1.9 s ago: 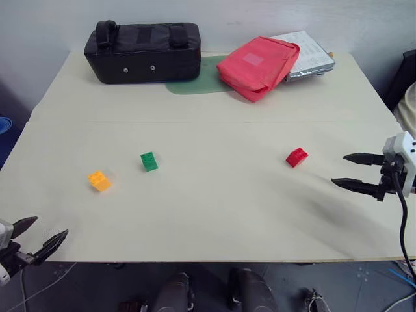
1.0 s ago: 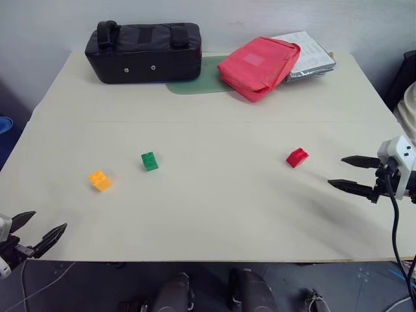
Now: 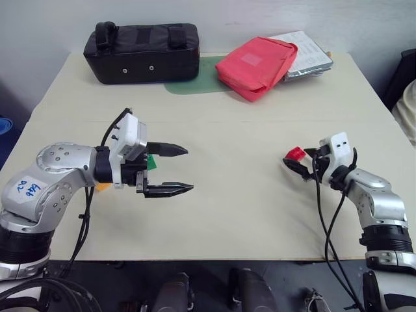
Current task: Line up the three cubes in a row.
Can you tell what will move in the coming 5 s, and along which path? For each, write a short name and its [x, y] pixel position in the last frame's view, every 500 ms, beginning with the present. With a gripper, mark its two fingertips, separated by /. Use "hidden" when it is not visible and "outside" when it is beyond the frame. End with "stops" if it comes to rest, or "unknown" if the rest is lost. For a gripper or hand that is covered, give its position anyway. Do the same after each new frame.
red cube: [296, 157] [292, 161] [279, 210] [267, 227] [265, 227] [262, 226] [264, 227] [265, 227] stops
green cube: [150, 161] [150, 161] [150, 161] [152, 160] [154, 159] [150, 160] [152, 160] [153, 159] [154, 159] [164, 167] [188, 196]
left gripper: [188, 152]/[194, 187] [195, 158]/[197, 194] [194, 183]/[187, 221] [196, 190]/[187, 230] [197, 190]/[188, 230] [144, 188]/[152, 217] [78, 197]/[99, 218] [120, 162]/[132, 184] [152, 148]/[157, 168] [165, 161]/[167, 176] [190, 188]/[190, 205]
right gripper: [304, 150]/[283, 159] [298, 155]/[283, 165] [278, 200]/[273, 219] [264, 217]/[262, 236] [261, 213]/[263, 245] [286, 175]/[288, 210] [286, 159]/[287, 192] [281, 158]/[277, 192] [278, 158]/[271, 192] [278, 167]/[274, 202] [283, 194]/[287, 234]

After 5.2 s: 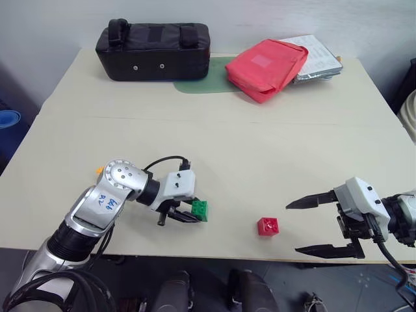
green cube: [200, 211] [207, 222] [208, 222] [207, 221] stops
yellow cube: [107, 175] [108, 174] [109, 174] [109, 174] hidden [102, 177] [103, 177] [101, 178] [119, 190] [137, 202] [144, 206]
left gripper: [202, 203]/[201, 221] [209, 216]/[207, 231] [211, 215]/[209, 230] [199, 208]/[199, 226] [169, 193]/[174, 220] [103, 203]/[119, 231] [49, 200]/[74, 219] [92, 161]/[108, 181] [119, 178]/[126, 196] [147, 195]/[144, 211] [156, 200]/[150, 218]
right gripper: [285, 207]/[294, 250] [286, 214]/[296, 256] [286, 215]/[296, 257] [283, 204]/[292, 245] [276, 182]/[283, 221] [265, 165]/[273, 200] [265, 163]/[272, 198] [270, 173]/[273, 209] [277, 183]/[280, 219] [284, 192]/[288, 230] [285, 195]/[289, 232]

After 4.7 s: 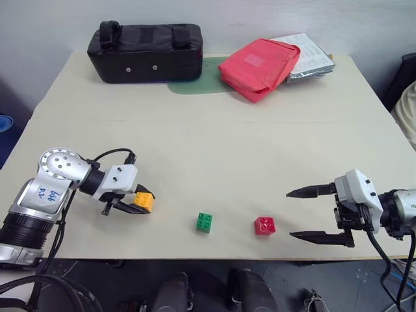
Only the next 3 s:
yellow cube: [144, 202] [144, 208] [144, 214] [144, 218] [146, 215] [148, 213] [149, 212]
left gripper: [155, 198]/[150, 213] [156, 201]/[150, 221] [157, 204]/[149, 230] [157, 207]/[150, 234] [153, 204]/[146, 233] [149, 201]/[141, 232] [135, 191]/[129, 224]
right gripper: [286, 196]/[289, 233] [285, 194]/[288, 232] [284, 192]/[287, 230] [285, 189]/[287, 228] [290, 193]/[293, 231] [296, 197]/[300, 235] [311, 201]/[316, 239]

